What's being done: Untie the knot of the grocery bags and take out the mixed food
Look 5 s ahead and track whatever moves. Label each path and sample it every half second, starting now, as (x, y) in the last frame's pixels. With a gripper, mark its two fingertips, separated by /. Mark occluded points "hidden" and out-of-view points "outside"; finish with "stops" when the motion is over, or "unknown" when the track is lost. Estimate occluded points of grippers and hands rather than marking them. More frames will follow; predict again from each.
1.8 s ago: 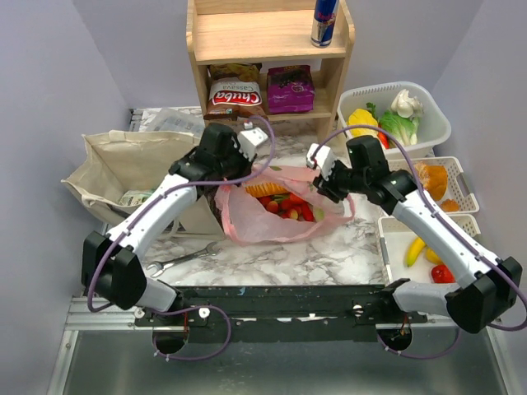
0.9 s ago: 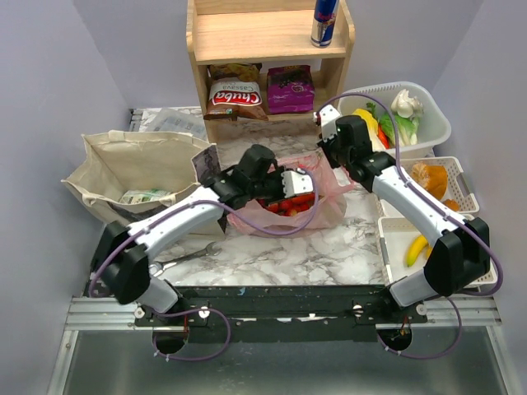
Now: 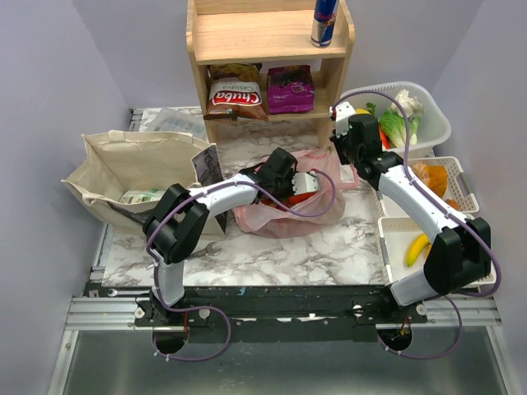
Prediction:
pink plastic grocery bag: (292, 195) (289, 200) (288, 204) (280, 205) stops
ridged baguette: hidden hidden (290, 199) (305, 200) (309, 192) (353, 188) (399, 184) (431, 179) (439, 168) (436, 170) (428, 183)
bunch of red lychees: (284, 202) (277, 207) (272, 212) hidden (276, 214) stops
orange carrot: (304, 196) hidden (291, 203) hidden (296, 203) stops
red chili pepper: (299, 200) (297, 204) (296, 208) hidden hidden hidden hidden (295, 210) stops
robot's left gripper: (282, 186)/(283, 192) (279, 197)/(279, 198) (289, 195)/(289, 196) (296, 199)/(296, 200) (303, 191)/(303, 192) (283, 161)/(291, 201) (277, 164)/(287, 204) (281, 166)/(291, 204) (275, 166)/(285, 203) (262, 160)/(274, 194) (258, 171)/(268, 204)
robot's right gripper: (343, 148)/(343, 147) (343, 160)/(343, 159) (318, 151)/(340, 137) (307, 189)/(320, 167) (311, 200)/(317, 189) (338, 165)/(341, 162) (403, 130)/(411, 129) (432, 173)/(437, 178) (432, 169)/(434, 174) (424, 161)/(432, 185) (395, 152)/(416, 174)

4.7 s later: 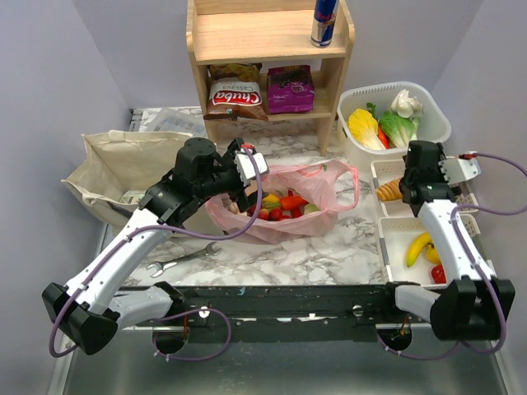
pink plastic grocery bag: (282, 202) (280, 205) (278, 207) (277, 217) stops
bunch of red lychees: (276, 214) (275, 214) (275, 215) (274, 219) hidden hidden (289, 207) (289, 185) (299, 174) (302, 172) (310, 168)
green leafy vegetable: (310, 210) (309, 212) (308, 215) (307, 219) hidden (308, 222) hidden (310, 221) stops
robot's left gripper: (256, 161)/(269, 194) (258, 186)/(265, 213) (273, 232)/(270, 245) (277, 242)/(271, 260) (284, 218)/(281, 235) (277, 225)/(274, 235) (287, 197)/(287, 210) (293, 175)/(296, 187) (309, 163)/(310, 174) (314, 165)/(314, 175) (311, 156)/(311, 177)
robot's right gripper: (422, 159)/(433, 188) (367, 139)/(394, 141) (301, 185)/(318, 166) (316, 209)/(316, 209) (316, 211)/(316, 211) (316, 210)/(316, 210) (314, 204)/(316, 202) (307, 191)/(322, 168) (302, 195)/(311, 164) (288, 201)/(291, 173) (293, 195)/(300, 167)

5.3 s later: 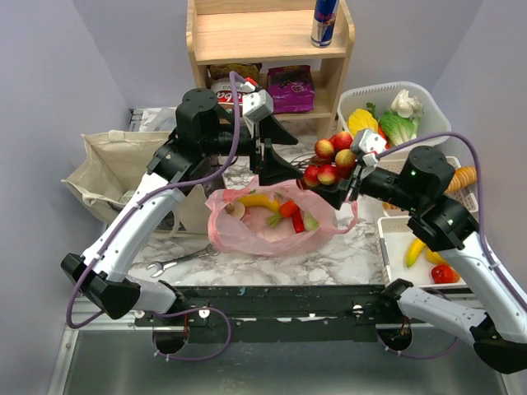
pink plastic grocery bag: (278, 218) (278, 218) (278, 218) (278, 218) (278, 218) (278, 218) (285, 206) (282, 207) (282, 211) stops
bunch of red lychees: (329, 160) (380, 140) hidden hidden hidden (409, 258) stops
orange carrot: (290, 209) (290, 209) (290, 209) hidden hidden hidden (288, 207) hidden (296, 205) (309, 161) (322, 150)
robot's left gripper: (298, 141)/(303, 172) (286, 140)/(295, 173) (286, 145)/(295, 177) (279, 151)/(290, 182) (277, 206)/(275, 223) (283, 210)/(282, 224) (289, 199)/(294, 218) (280, 211)/(283, 222) (268, 222)/(267, 235) (303, 170)/(307, 183) (323, 160)/(327, 173)
robot's right gripper: (309, 183)/(322, 156) (365, 159)/(392, 145) (406, 225)/(432, 211) (429, 261)/(453, 241) (381, 221)/(410, 201) (341, 204)/(353, 195) (343, 190)/(343, 189) (346, 185)/(347, 185) (345, 182)/(352, 179) (332, 168)/(352, 148) (322, 149)/(326, 144)

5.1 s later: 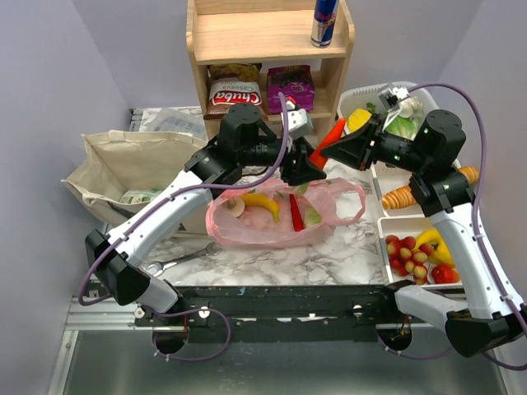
orange carrot: (325, 146) (369, 101) (385, 116) stops
green leafy vegetable: (312, 217) (312, 217) (312, 217) (310, 219) (311, 219) (312, 219) hidden hidden (316, 206) (315, 214) (315, 215)
robot's left gripper: (323, 160)/(327, 174) (291, 150)/(303, 180) (281, 181)/(285, 215) (273, 211)/(270, 225) (277, 180)/(278, 199) (276, 205)/(274, 220) (274, 210)/(264, 229) (271, 199)/(266, 213) (268, 215)/(268, 215) (291, 208)/(291, 209) (288, 206)/(288, 214)
robot's right gripper: (324, 146)/(325, 145) (364, 97)/(370, 96) (395, 107)/(401, 108) (369, 108)/(396, 108) (332, 154)/(347, 142) (309, 200)/(316, 187) (311, 181)/(311, 180) (312, 181)/(312, 180) (323, 184)/(323, 183) (320, 196)/(327, 186) (318, 196)/(330, 179)

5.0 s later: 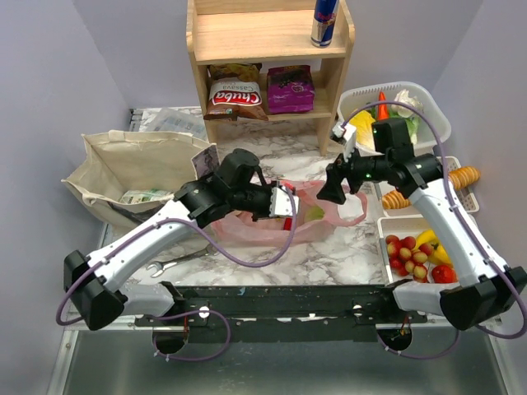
pink plastic grocery bag: (285, 214) (282, 227) (284, 229) (281, 223) (280, 221) (286, 220) (283, 228) (282, 227) (282, 224) (283, 219) (285, 230)
yellow banana: hidden (272, 213) (273, 214) (281, 213) (295, 215) (298, 217) (296, 216) (290, 216) (306, 183) (289, 168) (296, 157)
red chili pepper: (288, 216) (292, 223) (292, 227) (291, 226) hidden hidden (280, 229) (287, 231) (282, 223) (283, 220) (287, 223)
green leafy vegetable: (315, 214) (315, 222) (315, 232) (312, 233) (311, 227) (311, 225) (310, 221) (308, 219) (309, 206) (311, 208) (317, 216)
robot's left gripper: (290, 205)/(289, 212) (257, 250)/(252, 258) (264, 217)/(259, 238) (264, 213)/(258, 235) (291, 206)/(278, 226) (291, 210)/(278, 221) (287, 220)/(284, 224) (313, 201)/(312, 206) (320, 158)/(322, 164) (298, 141)/(301, 146) (304, 120)/(307, 126)
robot's right gripper: (318, 195)/(331, 177) (330, 217)/(330, 217) (325, 236)/(325, 236) (319, 224)/(319, 224) (317, 218)/(317, 218) (317, 218)/(317, 217) (317, 213)/(317, 213) (312, 208)/(314, 205) (310, 174)/(326, 157) (308, 181)/(322, 162) (292, 174)/(300, 160)

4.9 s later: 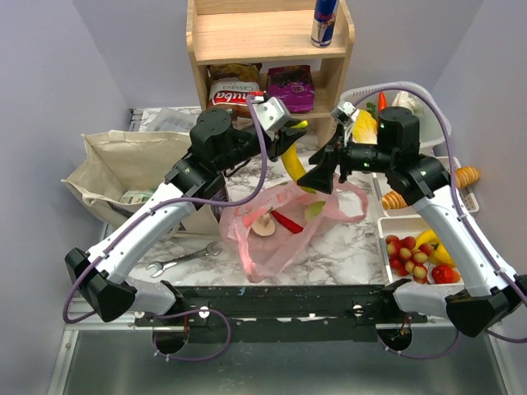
pink plastic grocery bag: (283, 227) (288, 239) (290, 242) (290, 241) (291, 230) (291, 226) (291, 228) (290, 225) (287, 222) stops
yellow banana: (294, 160) (301, 146) (359, 117) (385, 106) (385, 105) (408, 158) (416, 217) (419, 231) stops
green leafy vegetable: (315, 211) (322, 228) (324, 229) (322, 227) (321, 221) (320, 219) (321, 220) (320, 219) (318, 218) hidden hidden
robot's left gripper: (302, 123)/(305, 128) (292, 105)/(314, 135) (289, 166)/(294, 206) (286, 208)/(280, 242) (283, 200)/(282, 216) (281, 197)/(282, 210) (281, 205)/(282, 216) (283, 209)/(283, 211) (284, 190)/(284, 190) (274, 182)/(276, 215) (288, 227)/(284, 236)
robot's right gripper: (297, 180)/(308, 161) (295, 161)/(297, 157) (376, 120)/(382, 122) (375, 117)/(381, 120) (374, 118)/(381, 121) (408, 146)/(417, 145) (418, 249)/(430, 240) (400, 199)/(425, 182) (332, 197)/(343, 176) (325, 206)/(325, 205) (322, 206)/(322, 206)

